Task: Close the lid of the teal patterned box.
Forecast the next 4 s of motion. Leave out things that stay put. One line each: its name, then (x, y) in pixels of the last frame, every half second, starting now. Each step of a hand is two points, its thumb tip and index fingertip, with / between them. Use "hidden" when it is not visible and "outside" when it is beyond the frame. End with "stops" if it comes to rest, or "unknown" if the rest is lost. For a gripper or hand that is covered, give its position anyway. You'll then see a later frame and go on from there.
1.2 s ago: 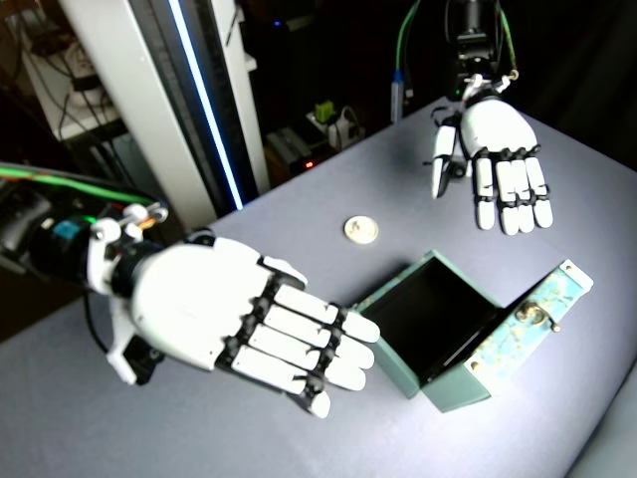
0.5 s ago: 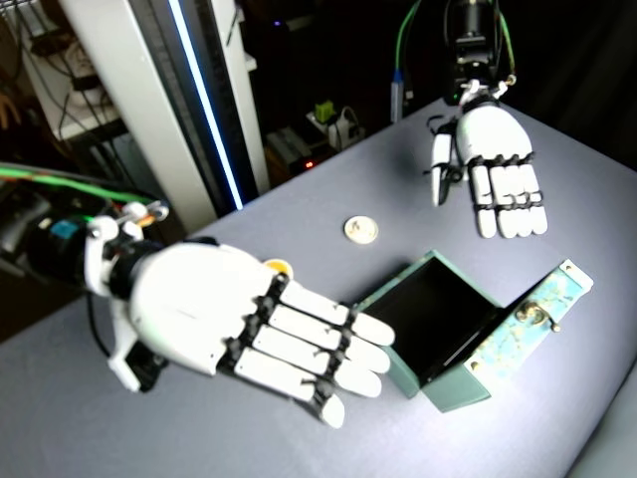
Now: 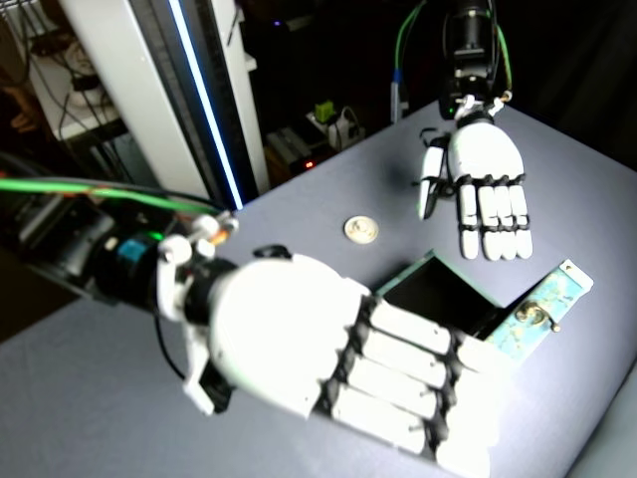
teal patterned box lid: (510, 335) (510, 335) (509, 331) (477, 304) (465, 300) (452, 297) (438, 297) (432, 298) (432, 298)
left robot hand: (385, 313)/(509, 367) (441, 317)/(568, 390) (442, 330)/(538, 396) (414, 288)/(487, 332) (382, 257)/(446, 302) (363, 236)/(421, 273) (347, 235)/(397, 276) (326, 230)/(380, 268) (275, 194)/(340, 213)
right robot hand: (423, 216)/(470, 256) (417, 226)/(460, 270) (412, 229)/(454, 275) (407, 218)/(448, 259) (402, 204)/(443, 241) (402, 195)/(441, 232) (403, 188)/(436, 225) (415, 169)/(457, 194) (432, 146)/(489, 144)

